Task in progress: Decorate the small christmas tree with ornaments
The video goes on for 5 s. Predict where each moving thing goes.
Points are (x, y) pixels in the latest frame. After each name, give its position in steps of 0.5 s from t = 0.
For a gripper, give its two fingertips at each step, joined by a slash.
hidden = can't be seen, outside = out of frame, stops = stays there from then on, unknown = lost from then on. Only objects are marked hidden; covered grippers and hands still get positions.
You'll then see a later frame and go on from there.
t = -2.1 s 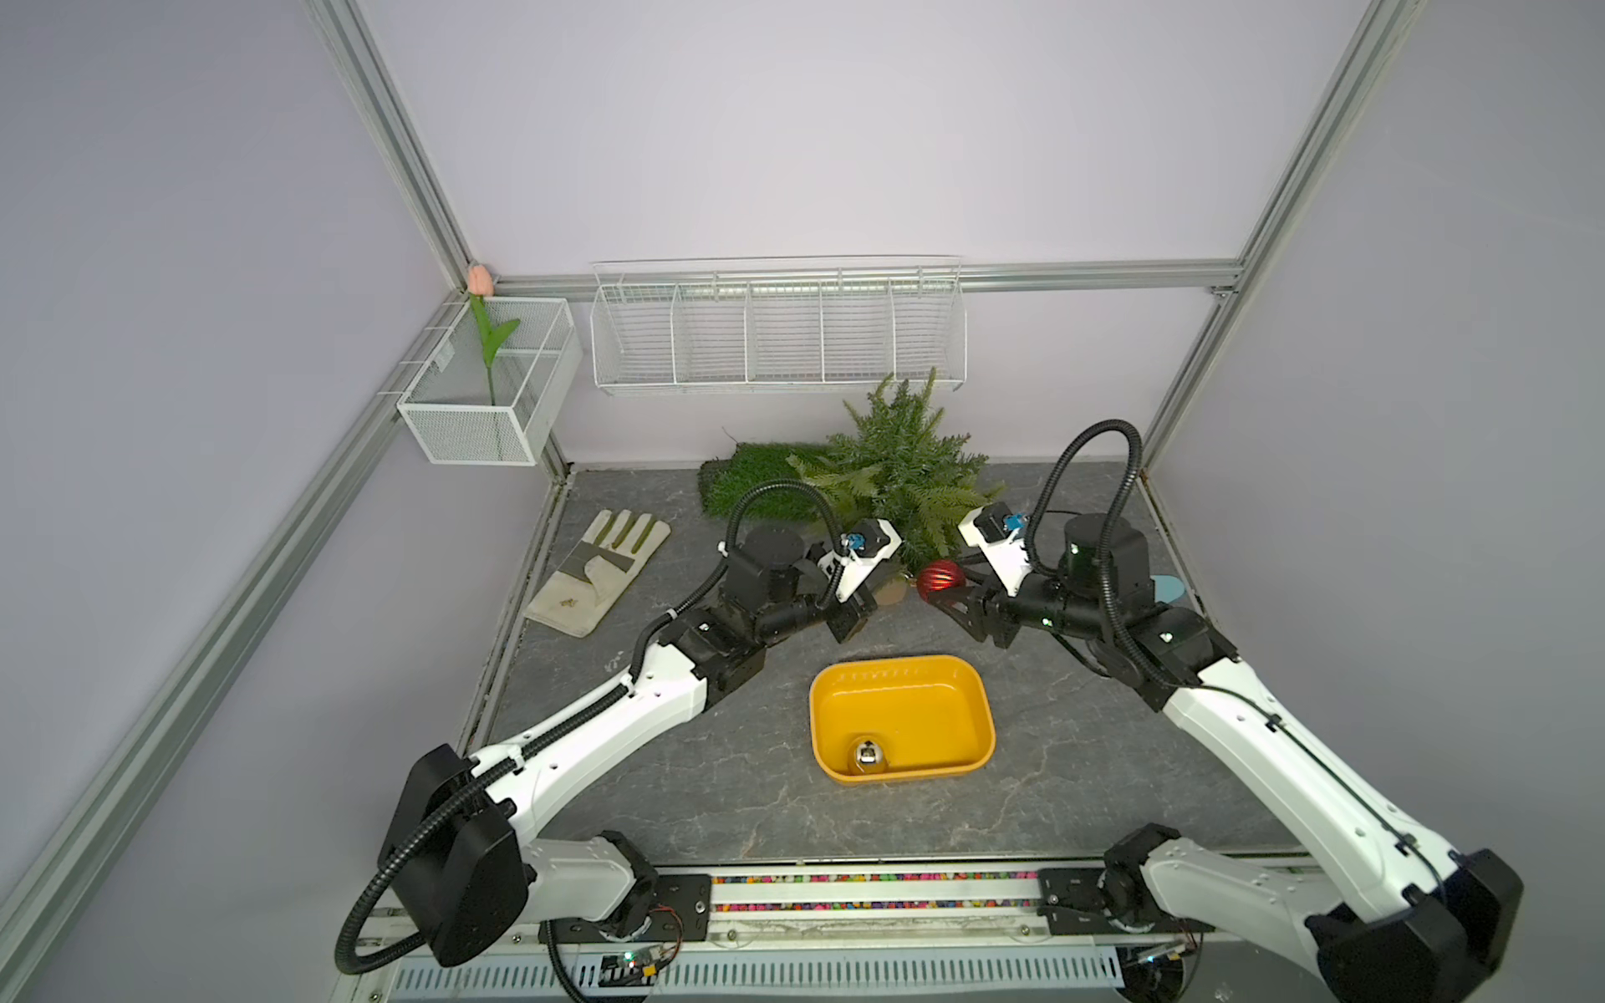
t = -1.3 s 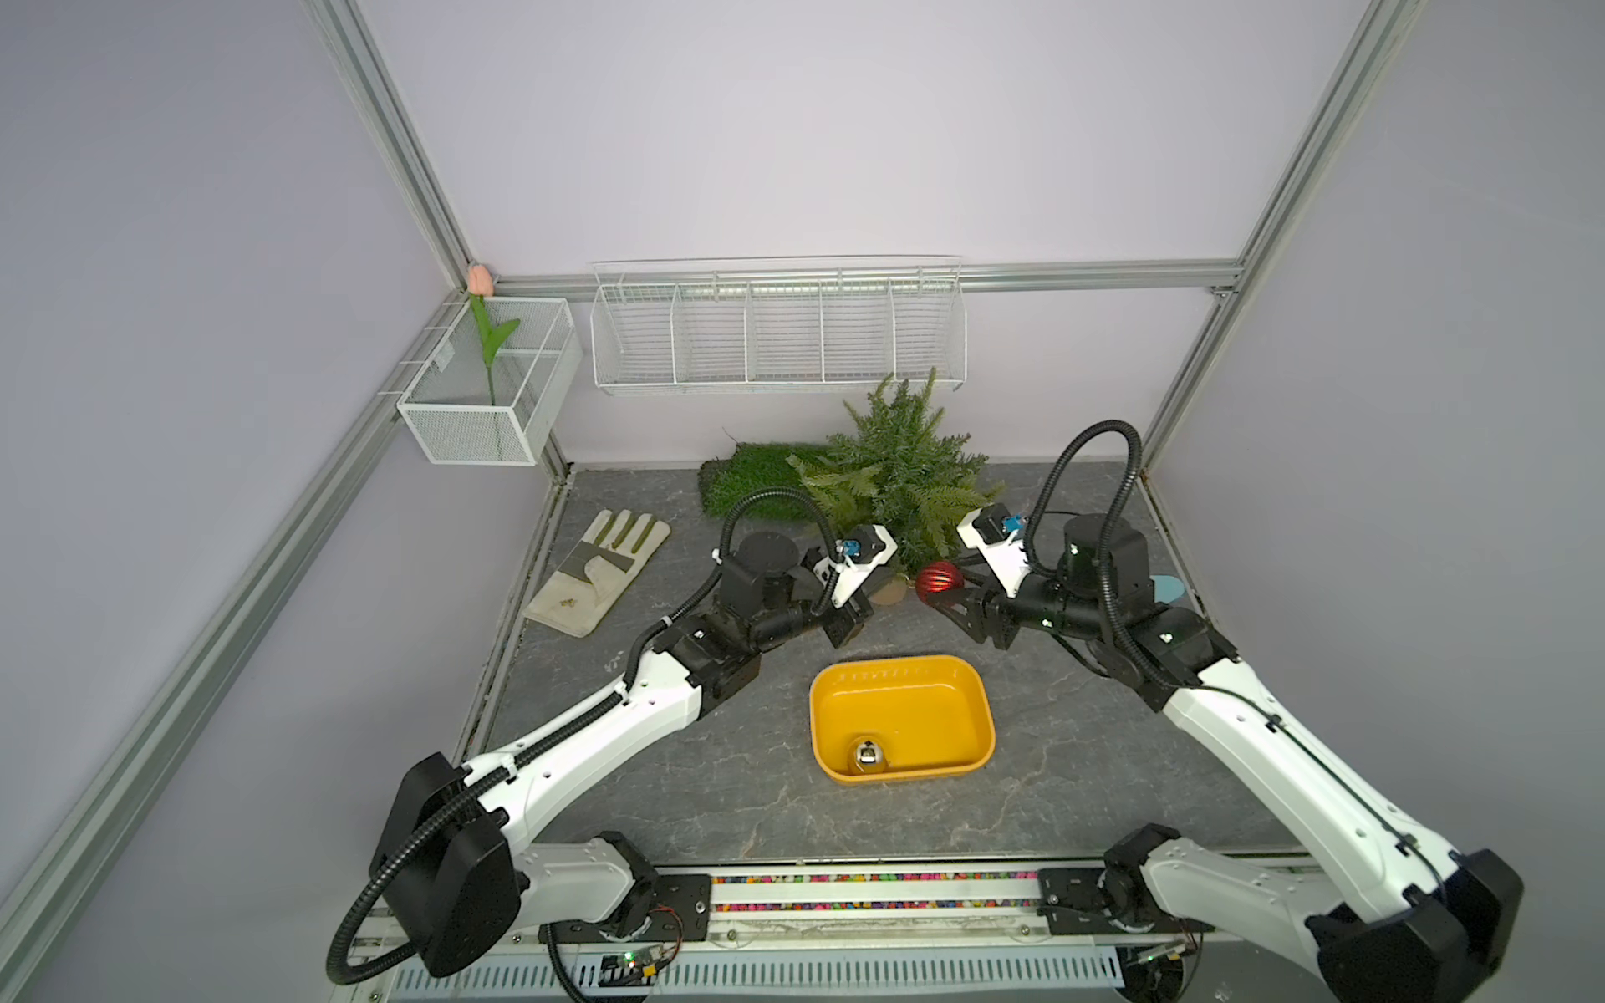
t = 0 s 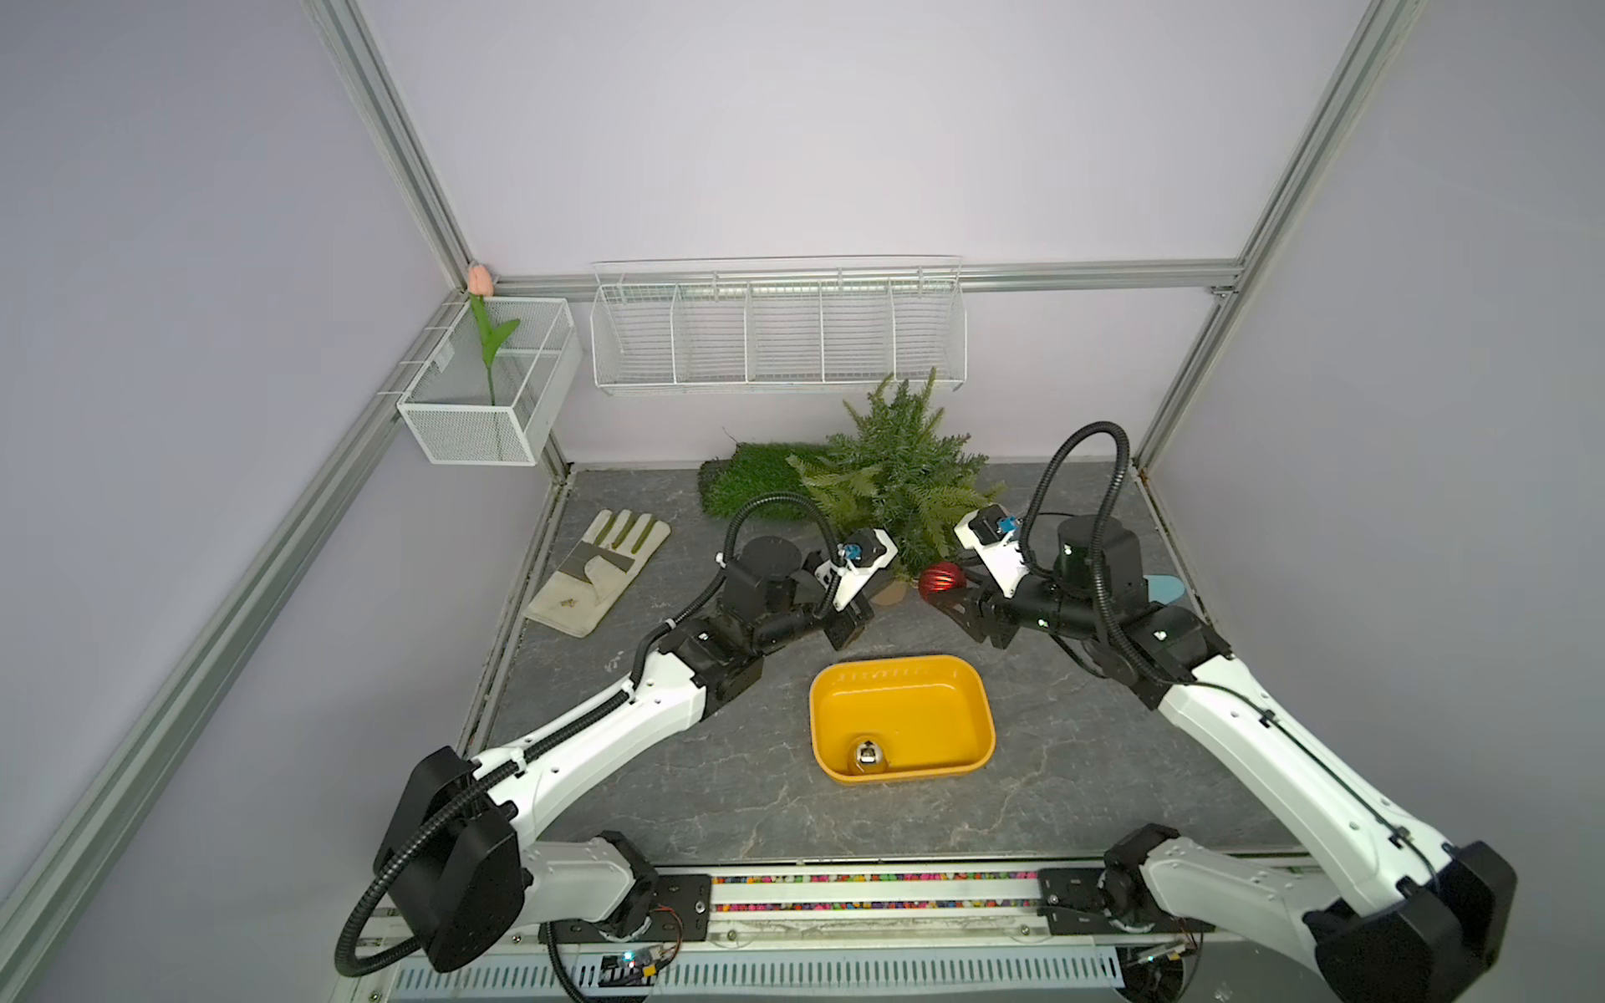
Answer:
red ball ornament: (940, 582) (932, 590) (912, 596) (890, 600) (878, 602) (883, 608) (887, 614) (900, 614) stops
silver ball ornament: (868, 755) (868, 755) (868, 755) (868, 755) (868, 755) hidden hidden hidden hidden (919, 622) (903, 656)
robot's left gripper: (890, 576)/(891, 579) (881, 566)/(890, 579) (858, 540)/(884, 568) (845, 531)/(878, 565) (790, 545)/(834, 573) (749, 589)/(794, 606) (733, 596)/(780, 613) (731, 599)/(779, 616) (755, 572)/(800, 599) (846, 572)/(873, 626) (870, 638)/(883, 707)
robot's right gripper: (930, 596)/(951, 570) (924, 604)/(944, 578) (921, 617)/(939, 591) (929, 631)/(956, 591) (917, 692)/(947, 669) (866, 739)/(911, 722) (847, 760)/(888, 745) (867, 737)/(902, 723) (910, 663)/(939, 641) (903, 633)/(917, 598) (899, 685)/(891, 639)

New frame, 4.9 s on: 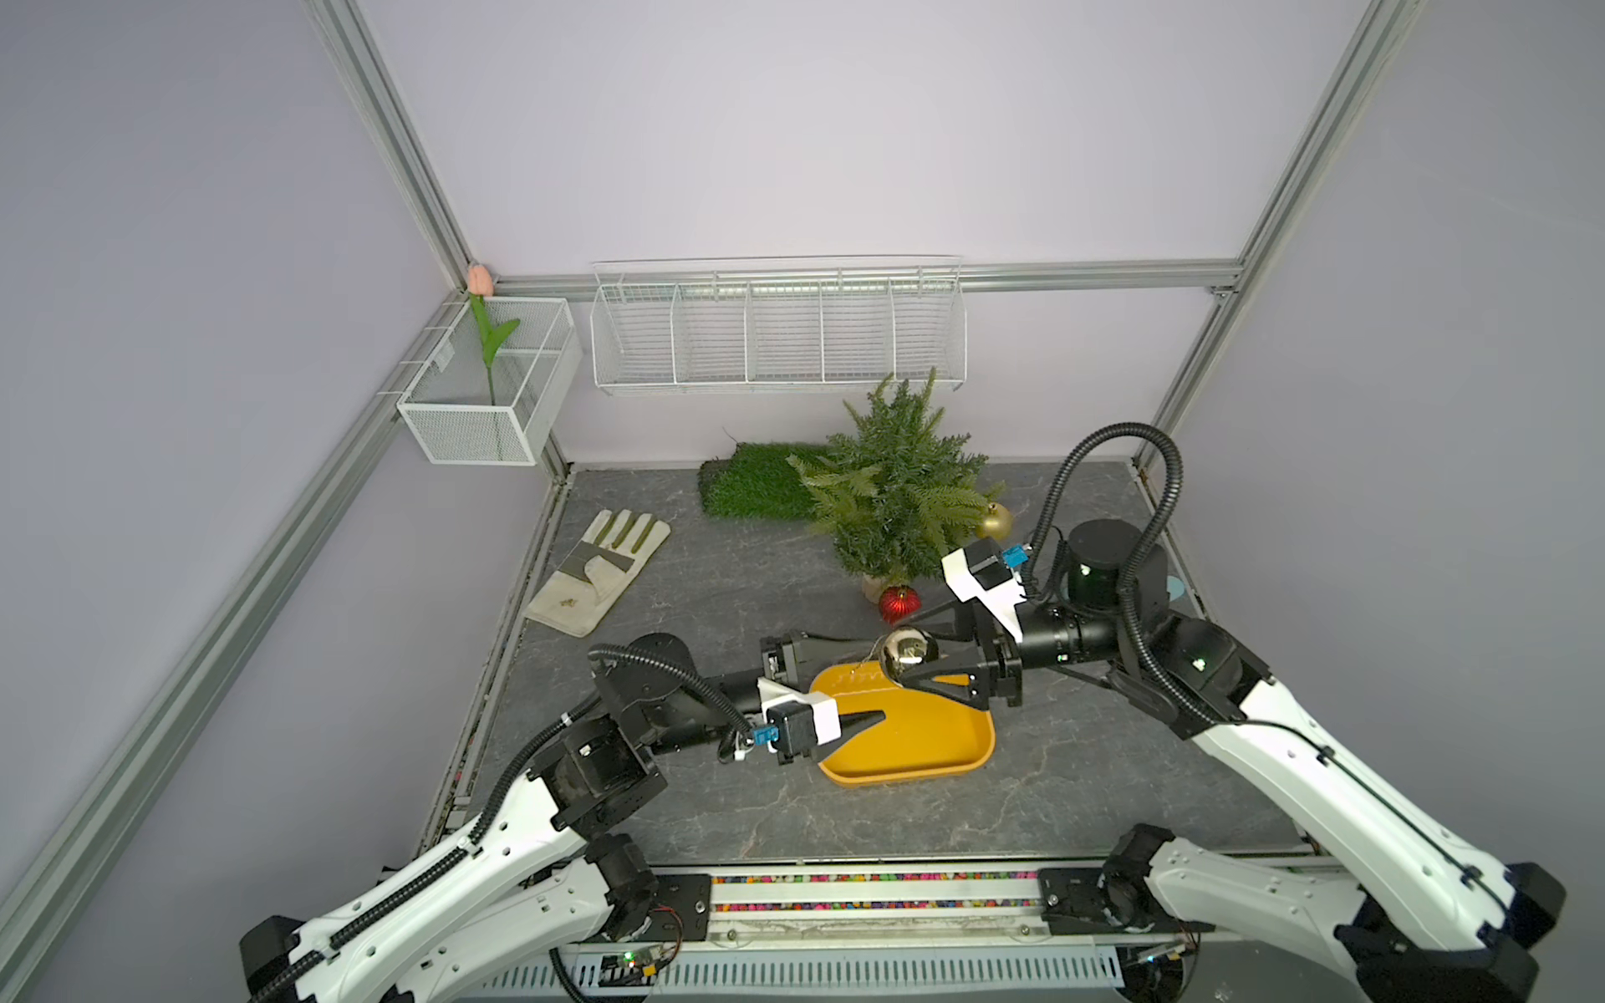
silver ball ornament: (905, 652) (897, 668) (896, 672) (895, 670) (881, 648) (886, 630) (905, 615) (923, 599) (945, 576) (963, 557) (966, 559)
robot's left gripper: (870, 642)/(881, 710) (878, 631)/(892, 710) (887, 643)/(897, 708) (888, 648)/(896, 703) (871, 628)/(882, 677) (859, 618)/(871, 662) (857, 614)/(872, 665) (828, 579)/(865, 657) (862, 543)/(900, 603) (894, 567)/(931, 619) (902, 577)/(919, 599)
robot's right gripper: (901, 677)/(896, 632) (895, 690)/(879, 649) (899, 694)/(877, 658) (899, 704)/(871, 650) (891, 673)/(909, 620) (858, 659)/(897, 619) (854, 652)/(882, 625) (910, 620)/(935, 593) (941, 593)/(969, 564) (945, 575)/(977, 550) (948, 577)/(979, 552)

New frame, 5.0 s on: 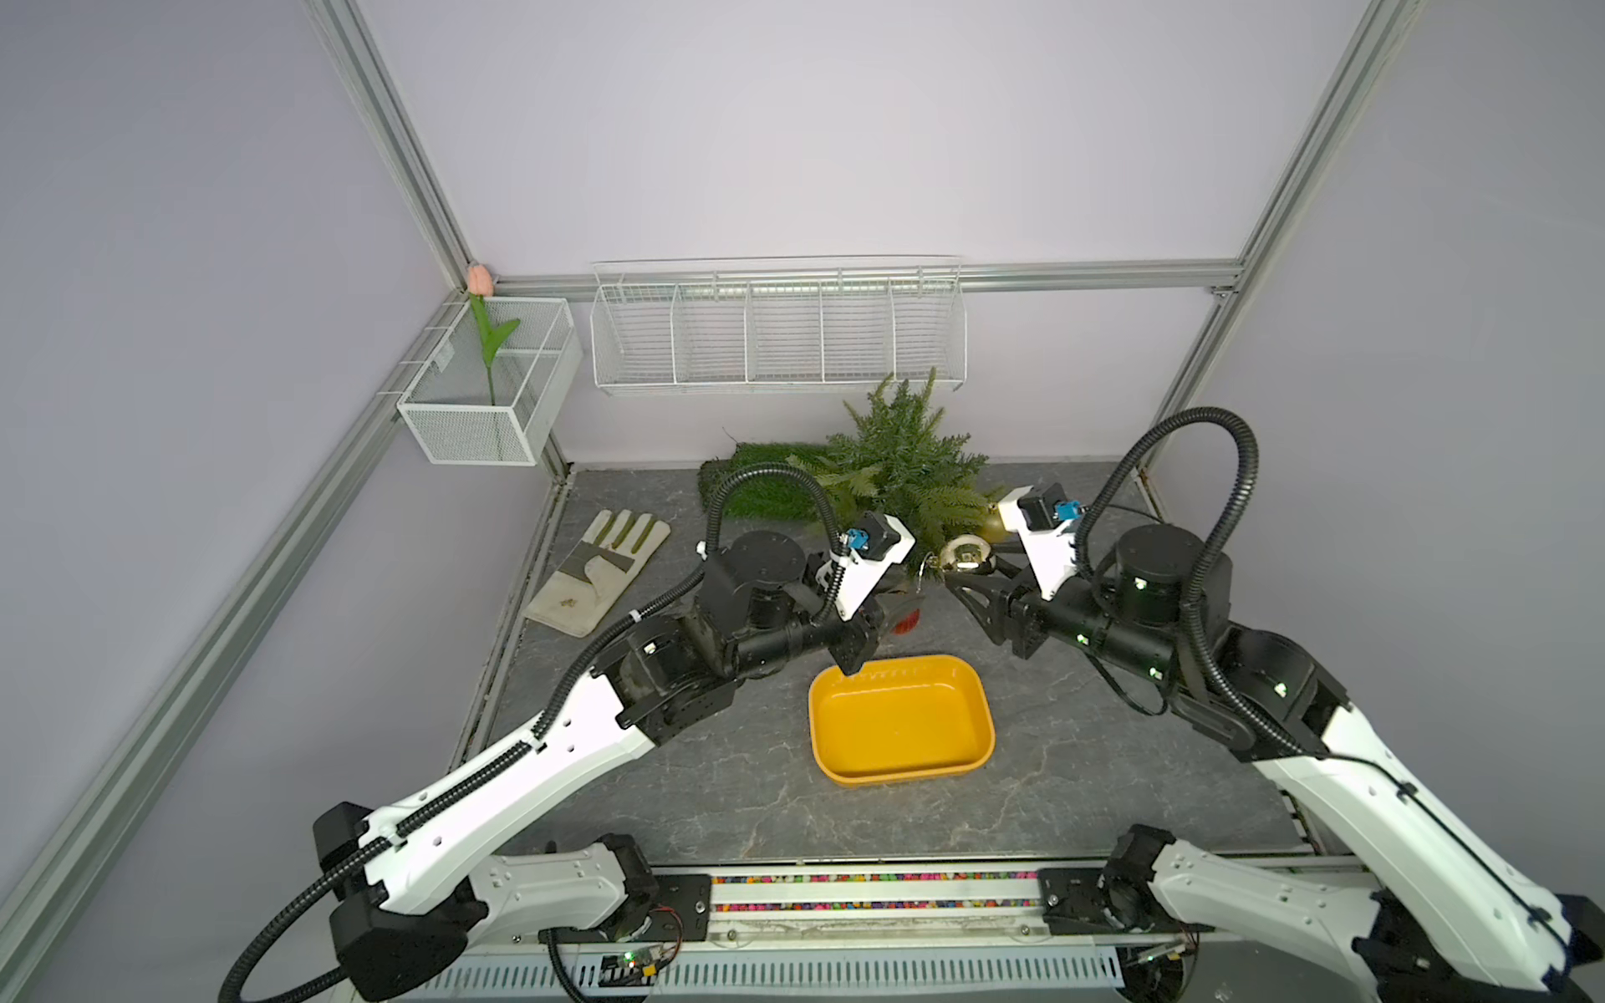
silver ball ornament: (966, 559) (971, 562) (971, 557) (963, 554) (960, 496) (966, 454) (948, 431) (944, 417) stops
robot's left gripper: (902, 577)/(919, 599) (909, 584)/(911, 587) (894, 565)/(900, 571) (890, 557)/(892, 560) (894, 504)/(896, 506) (897, 462)/(899, 463) (899, 435)/(901, 437) (897, 420)/(899, 422) (898, 426)/(900, 427) (897, 413)/(899, 415) (896, 432)/(898, 433)
robot's right gripper: (948, 577)/(979, 552) (952, 581)/(981, 555) (954, 577)/(983, 551) (946, 571)/(976, 546) (943, 513)/(975, 493) (949, 469)/(980, 453) (933, 443)/(963, 430) (930, 427)/(958, 415) (928, 425)/(956, 413) (928, 415)/(956, 404) (925, 431)/(953, 421)

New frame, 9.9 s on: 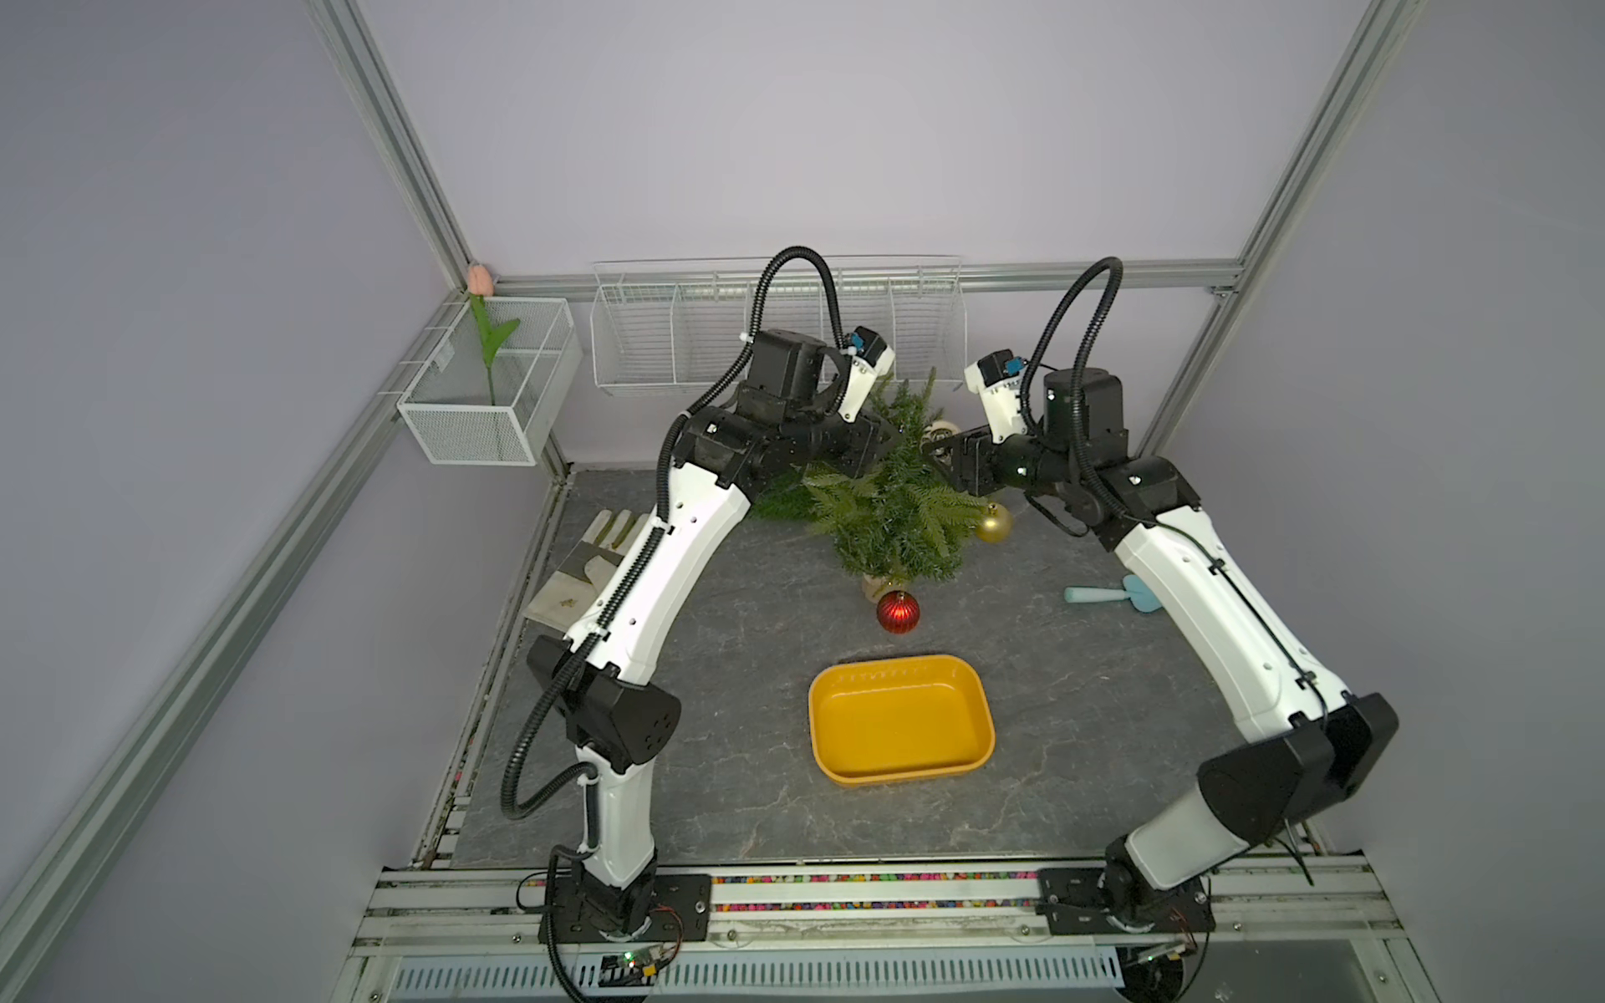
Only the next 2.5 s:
silver ball ornament: (940, 439) (932, 461) stops
robot's left gripper: (880, 426)/(901, 438) (857, 413)/(894, 435) (845, 416)/(890, 440) (718, 471)/(787, 486) (630, 597)/(699, 595) (594, 614)/(657, 601)
robot's right gripper: (926, 450)/(953, 442) (923, 459)/(959, 448) (935, 457)/(984, 443) (1045, 482)/(1105, 481) (1064, 600)/(1121, 608) (1057, 600)/(1111, 607)

